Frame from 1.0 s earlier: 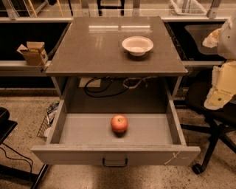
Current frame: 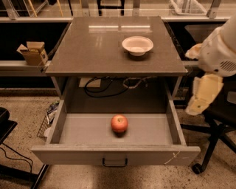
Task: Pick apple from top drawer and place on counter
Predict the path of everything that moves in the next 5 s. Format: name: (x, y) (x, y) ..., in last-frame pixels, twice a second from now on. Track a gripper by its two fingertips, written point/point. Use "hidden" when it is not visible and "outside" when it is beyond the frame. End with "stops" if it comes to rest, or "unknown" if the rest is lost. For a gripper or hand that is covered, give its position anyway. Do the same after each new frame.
red apple: (119, 124) (119, 124) (119, 124) (119, 124) (119, 124) (119, 124) (119, 124) (119, 123) (119, 123) (116, 114) (109, 89)
robot gripper: (190, 112)/(186, 55) (172, 122)/(169, 74) (167, 124)/(163, 77) (159, 125)/(155, 85) (147, 128)/(146, 92) (138, 131)/(137, 97) (127, 137)/(128, 103) (121, 134)/(124, 112) (118, 133)/(121, 115) (116, 124)/(119, 106) (110, 99)/(112, 80)

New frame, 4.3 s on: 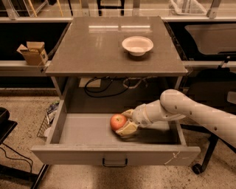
red apple: (119, 123) (112, 97) (105, 72) (99, 51) (97, 41) (93, 37) (85, 48) (79, 56) (79, 56) (79, 56) (75, 52)
robot gripper: (118, 133)/(121, 115) (112, 108)/(114, 89) (106, 82)/(107, 63) (100, 61)/(102, 42) (96, 50)/(99, 34) (90, 46)/(95, 32) (82, 57)/(87, 42) (76, 65)/(81, 51) (75, 66)/(80, 51) (75, 66)/(80, 51) (73, 63)/(78, 47)

